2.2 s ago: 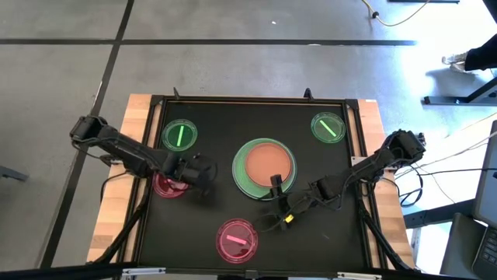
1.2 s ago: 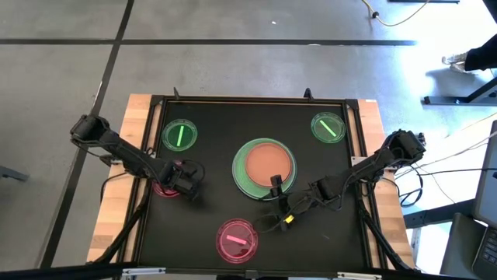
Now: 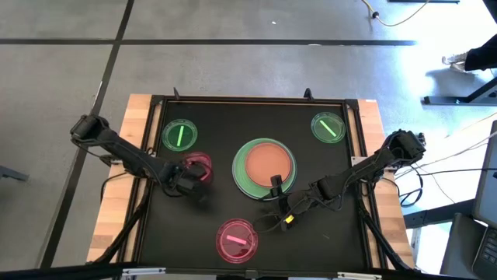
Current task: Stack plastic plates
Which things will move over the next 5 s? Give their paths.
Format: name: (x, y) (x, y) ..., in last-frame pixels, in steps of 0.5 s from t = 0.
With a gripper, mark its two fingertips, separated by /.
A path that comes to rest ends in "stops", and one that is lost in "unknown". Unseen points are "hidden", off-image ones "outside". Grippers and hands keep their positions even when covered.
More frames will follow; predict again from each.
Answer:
translucent pink plate: (195, 168) (231, 172) (245, 164) (260, 162) (266, 164) stops
translucent green plate: (328, 128) (328, 128) (328, 128) (328, 128) (328, 128) (328, 128) (328, 128) (328, 128) (328, 128) (328, 127) (313, 128)
left gripper: (194, 181)/(192, 178) (222, 184)/(221, 181) (238, 180)/(237, 178) (254, 181)/(253, 179) (260, 183)/(259, 180) (260, 187)/(260, 182) (254, 193)/(255, 184) stops
right gripper: (259, 201)/(260, 194) (259, 201)/(260, 194) (257, 201)/(257, 194) (277, 212)/(276, 201) (293, 193)/(295, 183) (305, 170)/(311, 161) (315, 149)/(323, 143) (317, 139)/(326, 134) (319, 135)/(326, 130) (321, 135)/(324, 132) (311, 139)/(313, 137)

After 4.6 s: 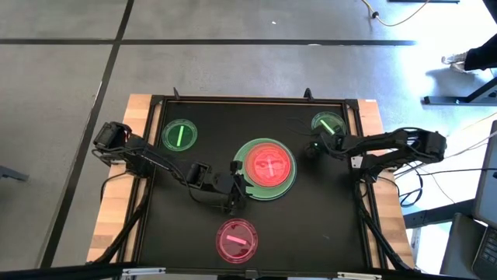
translucent green plate: (328, 127) (310, 128) (289, 140) (274, 158) (270, 164) stops
translucent green plate: (179, 135) (179, 135) (179, 135) (179, 135) (179, 135) (179, 135) (179, 134) (180, 134) (200, 139) (230, 149) (251, 164)
left gripper: (252, 195)/(254, 186) (252, 195)/(254, 186) (252, 195)/(254, 185) (248, 188)/(250, 179) (229, 174)/(228, 164) (202, 157)/(199, 148) (188, 148)/(186, 142) (187, 147)/(185, 144) (203, 152)/(201, 149) (228, 163)/(226, 160) (245, 180)/(244, 178)
right gripper: (321, 135)/(323, 133) (309, 140)/(311, 137) (289, 155)/(291, 152) (274, 174)/(275, 171) (271, 181)/(271, 176) (270, 183)/(271, 174) (270, 184)/(270, 172) (269, 183)/(270, 171) (268, 182)/(269, 170) (268, 182)/(269, 170) (277, 187)/(277, 175)

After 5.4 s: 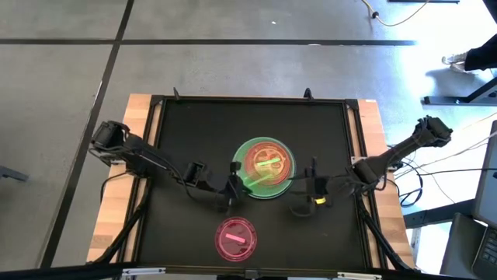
translucent green plate: (259, 177) (265, 175) (269, 163) stops
translucent pink plate: (236, 240) (236, 240) (236, 240) (236, 240) (236, 240) (236, 242) (242, 228) (251, 204) (260, 180) (269, 163) (268, 162)
left gripper: (252, 192)/(251, 190) (258, 191)/(257, 188) (264, 181)/(263, 177) (252, 193)/(254, 187) (221, 229)/(230, 226) (224, 231)/(228, 229) (231, 216)/(234, 214) (241, 190)/(244, 188) (251, 164)/(254, 162) (256, 149)/(259, 147) (252, 155)/(253, 150)
right gripper: (287, 192)/(287, 179) (287, 190)/(287, 177) (287, 190)/(287, 177) (287, 190)/(287, 177) (287, 190)/(287, 177) (287, 190)/(287, 177) (287, 189)/(287, 176) (287, 188)/(287, 175) (287, 187)/(287, 174) (286, 181)/(288, 169) (285, 182)/(288, 170)

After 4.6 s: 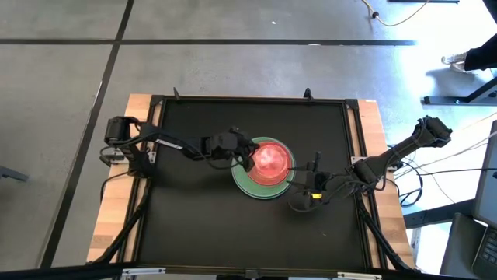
left gripper: (257, 148)/(260, 145) (251, 157)/(252, 151) (232, 159)/(232, 153) (212, 155)/(212, 151) (203, 153)/(203, 151) (197, 152)/(197, 150) stops
right gripper: (286, 181)/(288, 169) (285, 182)/(288, 170) (287, 178)/(289, 166) (292, 170)/(293, 161) (303, 163)/(302, 158) (312, 161)/(311, 159) (312, 165)/(311, 163) stops

